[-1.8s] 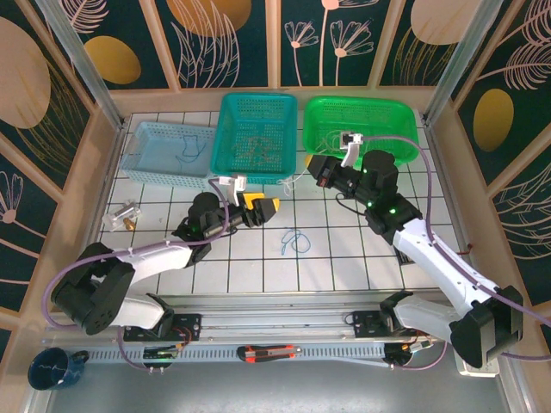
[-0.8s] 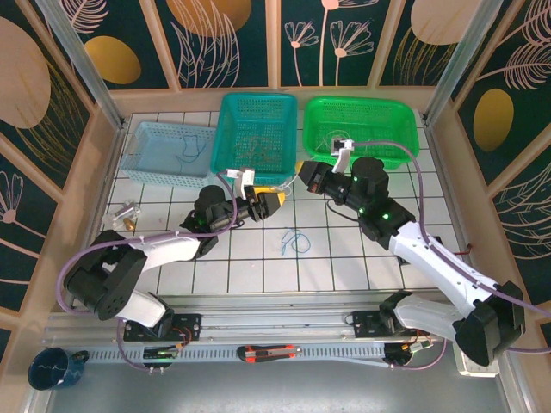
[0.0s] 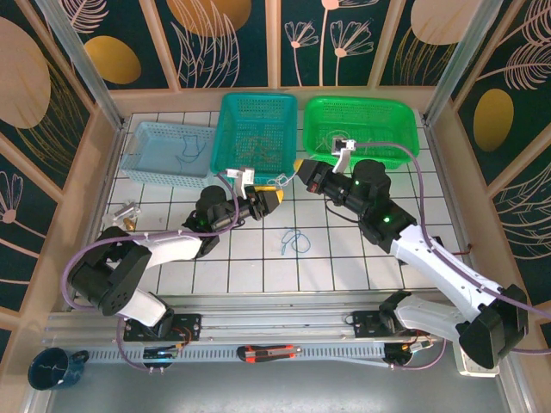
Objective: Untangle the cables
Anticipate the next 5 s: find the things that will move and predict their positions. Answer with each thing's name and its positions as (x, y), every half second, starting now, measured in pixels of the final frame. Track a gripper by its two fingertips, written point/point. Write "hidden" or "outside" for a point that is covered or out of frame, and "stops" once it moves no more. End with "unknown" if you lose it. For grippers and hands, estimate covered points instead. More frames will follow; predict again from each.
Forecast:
white cable: (282, 180) (281, 177) (285, 181) (287, 182) (286, 182) (296, 180) (321, 143) (338, 120) (335, 131) (333, 142) (334, 142)
robot's left gripper: (275, 189)/(282, 192) (273, 185)/(278, 187) (272, 181)/(277, 183) (274, 185)/(280, 188) (280, 190)/(281, 191) (278, 197)/(278, 197) (274, 194)/(277, 196) (263, 190)/(280, 194) (251, 190)/(270, 191) (241, 172)/(263, 169) (238, 179)/(261, 174)
robot's right gripper: (296, 163)/(296, 163) (297, 163)/(297, 163) (298, 166)/(298, 167) (299, 165)/(299, 165) (299, 165)/(299, 165) (334, 136)/(334, 136) (341, 123)/(341, 124) (359, 90)/(359, 91) (346, 109)/(362, 121) (335, 129)/(350, 137) (291, 206)/(300, 207)

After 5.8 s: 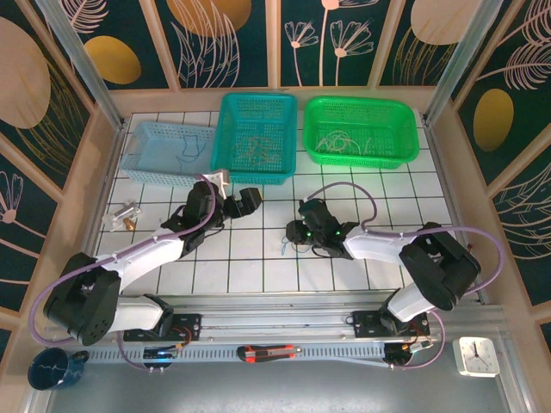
blue cable: (295, 241) (295, 242) (291, 234) (288, 218) (288, 198) (287, 197) (287, 196) (279, 197) (275, 196) (266, 179) (261, 192)
robot's left gripper: (235, 198)/(258, 193) (235, 199)/(258, 193) (235, 200)/(258, 195) (239, 201)/(260, 196) (250, 203)/(268, 201) (260, 206)/(274, 203) (265, 203)/(277, 197) (269, 202)/(278, 194) (271, 201)/(279, 194) (250, 202)/(263, 195) (225, 191)/(247, 195)
robot's right gripper: (290, 230)/(297, 230) (287, 228)/(293, 228) (289, 225)/(289, 225) (298, 183)/(299, 184) (300, 164)/(300, 164) (296, 161)/(296, 161) (290, 160)/(291, 160) (280, 161)/(280, 161) (275, 163)/(275, 163) (271, 142)/(271, 142) (270, 139)/(270, 139)

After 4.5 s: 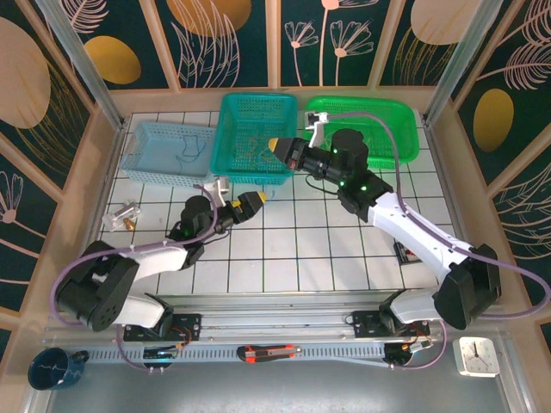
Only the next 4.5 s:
blue cable: (266, 179) (261, 192) (257, 205) (245, 203) (222, 179) (189, 151) (174, 161) (174, 163) stops
robot's left gripper: (251, 202)/(264, 195) (225, 192)/(247, 194) (240, 170)/(260, 184) (256, 181)/(259, 183) (235, 150)/(235, 150) (185, 119)/(185, 119) (149, 134)/(175, 126) (141, 137)/(169, 128) (134, 190)/(164, 181) (145, 192)/(175, 187)
robot's right gripper: (271, 143)/(271, 143) (270, 139)/(270, 139) (257, 159)/(257, 159) (249, 169)/(249, 169) (268, 157)/(283, 155) (319, 160)/(336, 163) (336, 173)/(358, 179) (361, 173)/(389, 185) (382, 189)/(411, 201) (379, 192)/(409, 199)

